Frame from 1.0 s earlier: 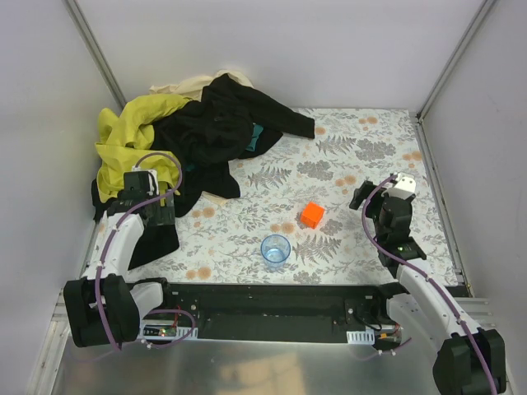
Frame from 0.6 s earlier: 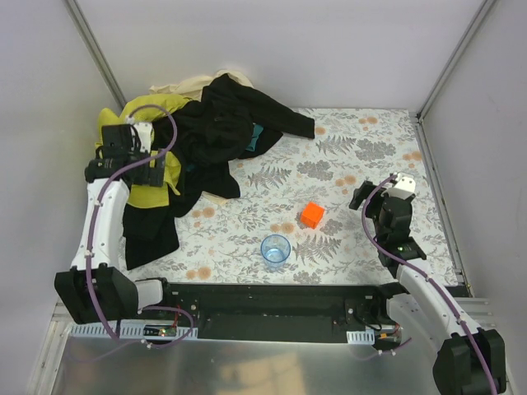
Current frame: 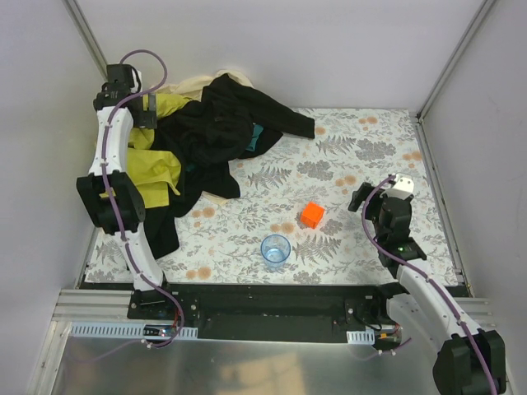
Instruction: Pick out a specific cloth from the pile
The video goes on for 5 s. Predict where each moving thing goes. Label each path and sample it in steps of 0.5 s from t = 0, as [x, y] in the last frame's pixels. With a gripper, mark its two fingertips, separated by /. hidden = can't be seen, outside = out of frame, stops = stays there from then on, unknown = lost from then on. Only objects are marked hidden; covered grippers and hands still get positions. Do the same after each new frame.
yellow trousers with striped waistband: [138, 149] [138, 149] [140, 151] [129, 142] [147, 137] [165, 143] [187, 175] [212, 248] [216, 264] [217, 263] [203, 256]
left gripper: [125, 95]/[152, 95] [127, 94]/[151, 92] [133, 103]/[138, 102] [93, 85]/[100, 83] [99, 122]/[104, 130] [97, 147]/[103, 158] [110, 130]/[114, 140] [185, 196]/[182, 202] [208, 235]/[202, 238] [233, 221]/[209, 242] [178, 174]/[165, 202]

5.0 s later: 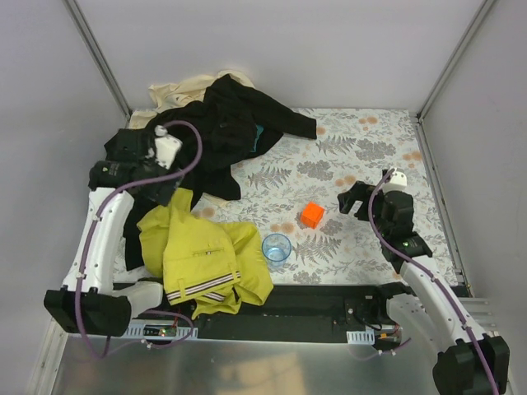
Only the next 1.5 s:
left gripper: [180, 174]/[166, 204] [120, 155]/[147, 156] [118, 173]/[145, 164] [119, 182]/[146, 174]

